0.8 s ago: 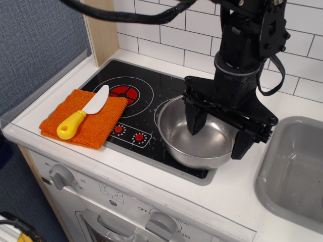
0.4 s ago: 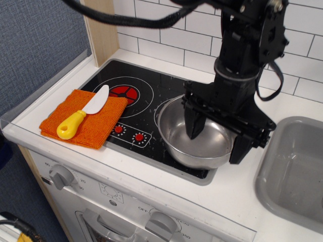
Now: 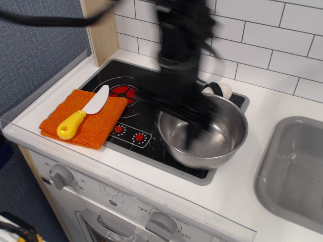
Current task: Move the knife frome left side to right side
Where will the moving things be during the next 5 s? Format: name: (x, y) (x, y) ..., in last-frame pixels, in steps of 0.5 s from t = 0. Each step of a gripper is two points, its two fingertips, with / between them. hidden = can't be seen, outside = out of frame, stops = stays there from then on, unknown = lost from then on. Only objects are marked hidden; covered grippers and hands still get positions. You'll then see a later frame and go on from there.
toy knife with yellow handle: (83, 112) (83, 112) (83, 112) (83, 112) (83, 112) (82, 112) (91, 111) (112, 108) (132, 115) (146, 130) (151, 136)
black robot gripper: (150, 126)/(188, 148) (86, 122)/(121, 140) (47, 120)/(80, 135) (45, 121)/(78, 135) (45, 124)/(77, 137) (50, 128)/(73, 137) (61, 130)/(79, 138) (81, 130)/(101, 138) (102, 138)/(123, 145) (111, 149)/(138, 156) (109, 144)/(145, 155)

